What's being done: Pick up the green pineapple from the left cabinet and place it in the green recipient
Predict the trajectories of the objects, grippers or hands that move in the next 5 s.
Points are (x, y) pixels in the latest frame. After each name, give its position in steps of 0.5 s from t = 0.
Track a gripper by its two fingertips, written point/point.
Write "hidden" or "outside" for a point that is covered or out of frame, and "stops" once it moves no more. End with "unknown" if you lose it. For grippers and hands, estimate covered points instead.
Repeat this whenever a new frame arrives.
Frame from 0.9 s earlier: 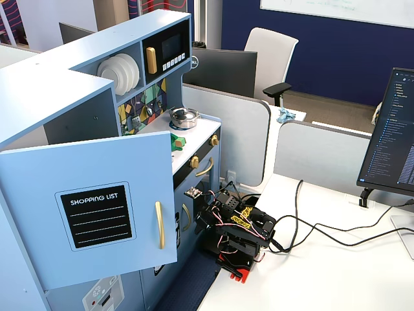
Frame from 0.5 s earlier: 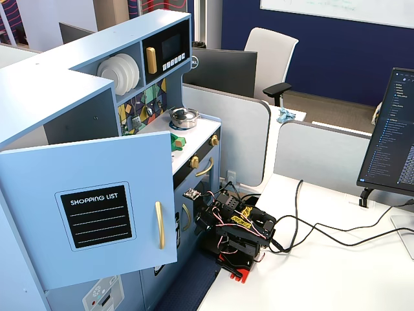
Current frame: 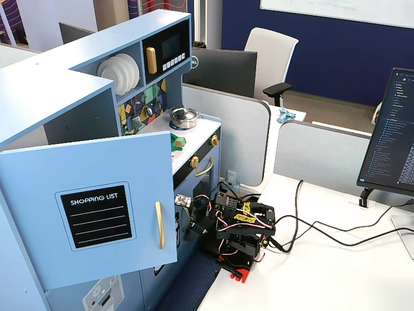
black robot gripper: (189, 240)/(186, 238) (169, 233)/(166, 230) (152, 225)/(149, 217) (134, 222)/(131, 210) (124, 224)/(121, 211) (117, 226)/(114, 213) (109, 226)/(106, 214) (101, 223)/(100, 215) (102, 216)/(101, 208) (140, 196)/(140, 189) (155, 175)/(156, 168)

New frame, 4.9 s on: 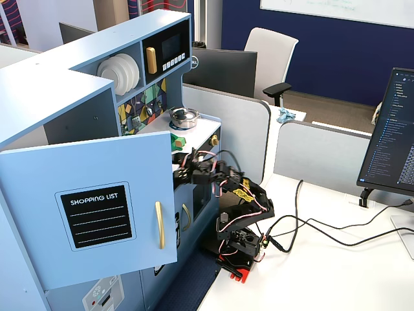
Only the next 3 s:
green toy pineapple: hidden (158, 136) (135, 127) hidden hidden hidden hidden
black robot gripper: (156, 183)/(156, 175) (153, 144)/(157, 138) (130, 134)/(135, 128) (139, 142)/(146, 132) (157, 174)/(159, 165) (181, 213)/(179, 209) (193, 233)/(191, 231)

